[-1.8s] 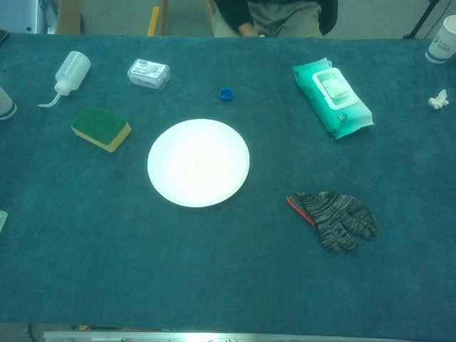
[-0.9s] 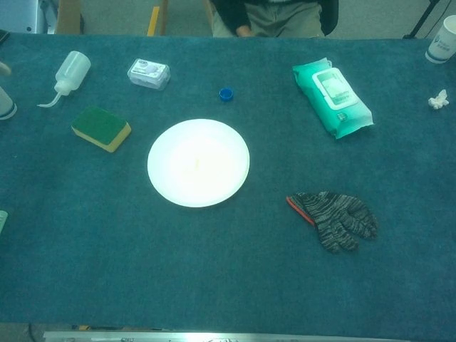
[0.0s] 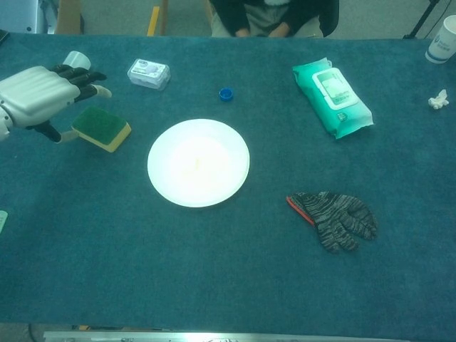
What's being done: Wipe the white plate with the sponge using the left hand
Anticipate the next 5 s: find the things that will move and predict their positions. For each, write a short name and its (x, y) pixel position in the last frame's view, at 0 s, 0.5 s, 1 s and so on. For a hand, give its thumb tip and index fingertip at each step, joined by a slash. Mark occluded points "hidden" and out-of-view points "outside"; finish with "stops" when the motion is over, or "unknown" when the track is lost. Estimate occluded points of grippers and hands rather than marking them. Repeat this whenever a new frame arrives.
green and yellow sponge: (101, 129) (101, 129) (101, 129) (103, 130) (117, 125) (134, 126) (161, 144) (183, 148) (193, 151) (186, 141) (174, 135)
five-fingered robot hand: (78, 133)/(110, 96) (77, 133)/(109, 100) (78, 135)/(105, 107) (84, 135)/(105, 110) (94, 130)/(119, 103) (109, 129)/(137, 102) (139, 146)/(168, 119) (163, 150)/(190, 126) (173, 154)/(200, 130) (166, 144)/(192, 119) (155, 140)/(182, 114)

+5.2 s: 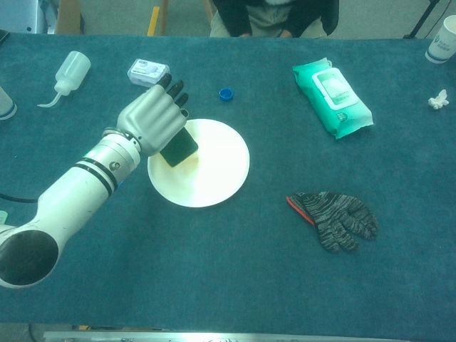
green and yellow sponge: (173, 141) (176, 150) (188, 162) (197, 168) (202, 159) (191, 163) (189, 156) (175, 142) (145, 125) (105, 124) (102, 125)
five-fingered robot hand: (154, 146)/(181, 120) (157, 157)/(183, 130) (170, 170)/(196, 142) (178, 176)/(205, 148) (182, 167)/(211, 138) (172, 170)/(199, 143) (170, 163)/(196, 136) (156, 148)/(182, 121) (125, 131)/(150, 102) (83, 128)/(109, 95) (76, 124)/(107, 72)

